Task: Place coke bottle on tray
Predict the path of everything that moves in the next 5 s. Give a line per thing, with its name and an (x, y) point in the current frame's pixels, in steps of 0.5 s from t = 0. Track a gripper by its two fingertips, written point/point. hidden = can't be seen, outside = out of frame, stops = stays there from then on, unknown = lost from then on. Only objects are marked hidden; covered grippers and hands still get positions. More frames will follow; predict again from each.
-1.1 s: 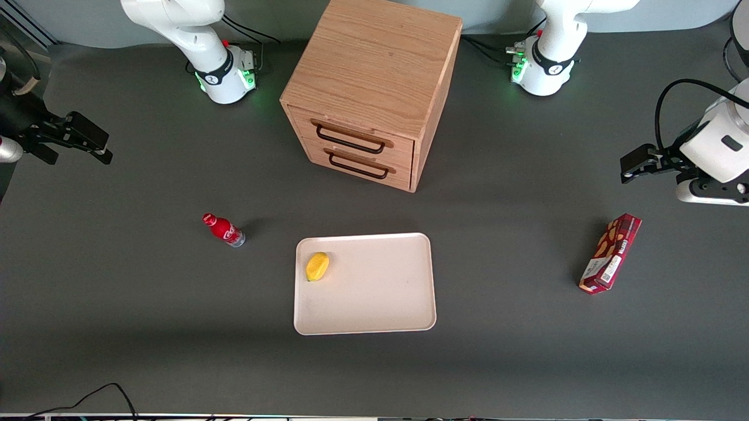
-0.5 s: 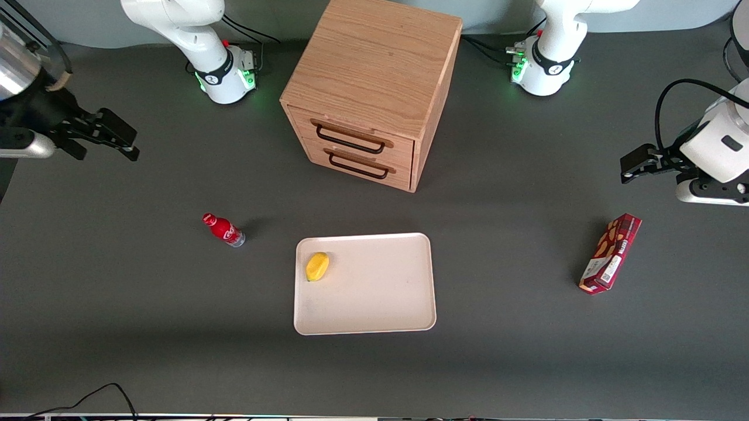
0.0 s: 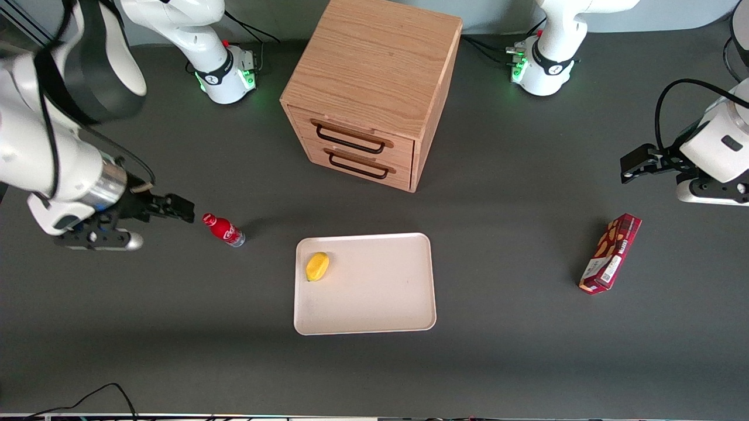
red coke bottle: (225, 230) (225, 230) (225, 230) (225, 231) (228, 231) (219, 227) (247, 238) (274, 267) (298, 302) (308, 315) (312, 317)
gripper: (152, 219)/(192, 220) (188, 235)/(222, 236) (193, 223)/(225, 224) (199, 220)/(228, 222) (210, 222)/(221, 223) (203, 218)/(214, 219) (212, 210)/(225, 210) (263, 276)/(275, 278) (287, 302)/(298, 303) stops

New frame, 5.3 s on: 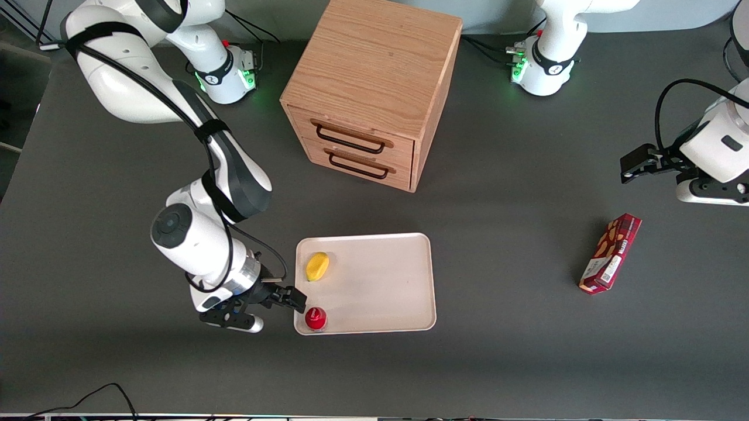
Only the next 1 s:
gripper: (275, 306)/(304, 310) (211, 255)/(253, 258) (120, 163)/(168, 166)

